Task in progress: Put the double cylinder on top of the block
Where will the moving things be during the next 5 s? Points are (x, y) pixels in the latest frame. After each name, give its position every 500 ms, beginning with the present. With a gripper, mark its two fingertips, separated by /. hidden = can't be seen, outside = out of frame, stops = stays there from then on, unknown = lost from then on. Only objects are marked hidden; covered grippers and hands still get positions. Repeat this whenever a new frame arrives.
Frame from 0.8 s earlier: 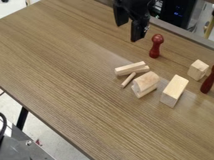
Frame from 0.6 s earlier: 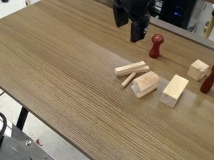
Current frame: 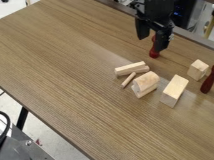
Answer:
wooden double cylinder: (145, 85) (145, 85) (145, 85) (145, 85) (145, 85) (146, 85) (147, 86) (152, 79) (160, 65) (166, 67) (170, 71)
black robot gripper: (143, 38)/(159, 50) (149, 43)/(165, 57) (147, 54)/(163, 70) (146, 60)/(161, 76) (145, 62)/(160, 79) (143, 71)/(158, 88) (143, 81)/(155, 96) (148, 76)/(159, 88) (155, 62)/(170, 73) (160, 65)/(177, 75) (163, 70)/(182, 78)

